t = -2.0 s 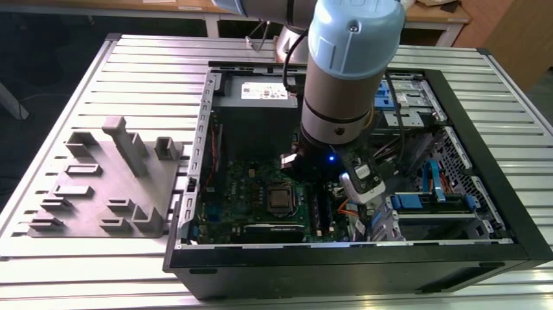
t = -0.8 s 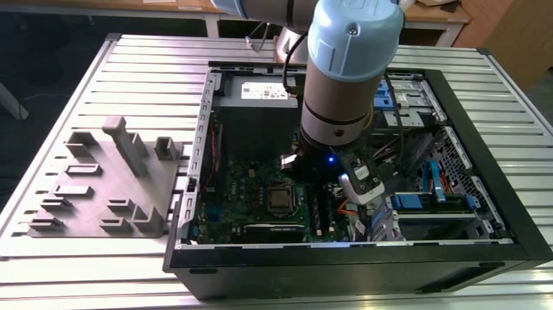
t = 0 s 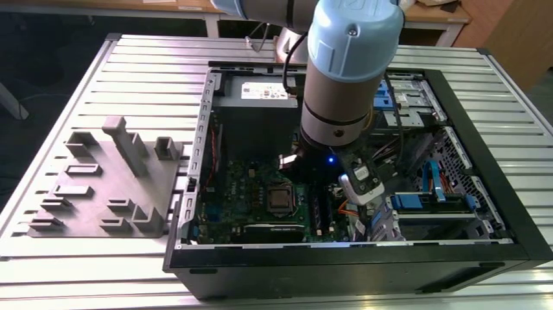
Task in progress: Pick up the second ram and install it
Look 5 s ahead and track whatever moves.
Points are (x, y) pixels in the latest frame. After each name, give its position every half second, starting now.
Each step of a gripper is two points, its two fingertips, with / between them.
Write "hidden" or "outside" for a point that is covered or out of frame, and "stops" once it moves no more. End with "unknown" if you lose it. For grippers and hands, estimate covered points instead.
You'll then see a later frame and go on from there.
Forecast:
gripper: (321, 195)/(314, 195) (322, 193)/(315, 193) (323, 189)/(316, 189) (324, 185)/(317, 185) (324, 184)/(317, 184) (323, 184)/(318, 184) stops

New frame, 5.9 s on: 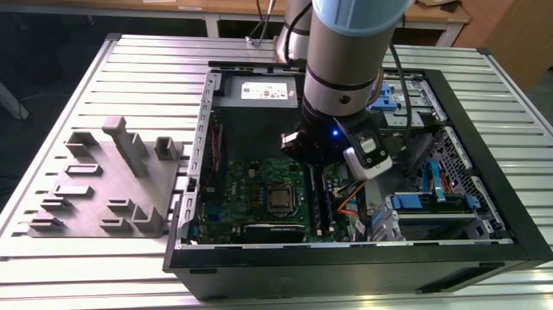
gripper: (320, 177)/(320, 177) (319, 175)/(319, 175) (319, 171)/(319, 171) (318, 168)/(318, 168) stops

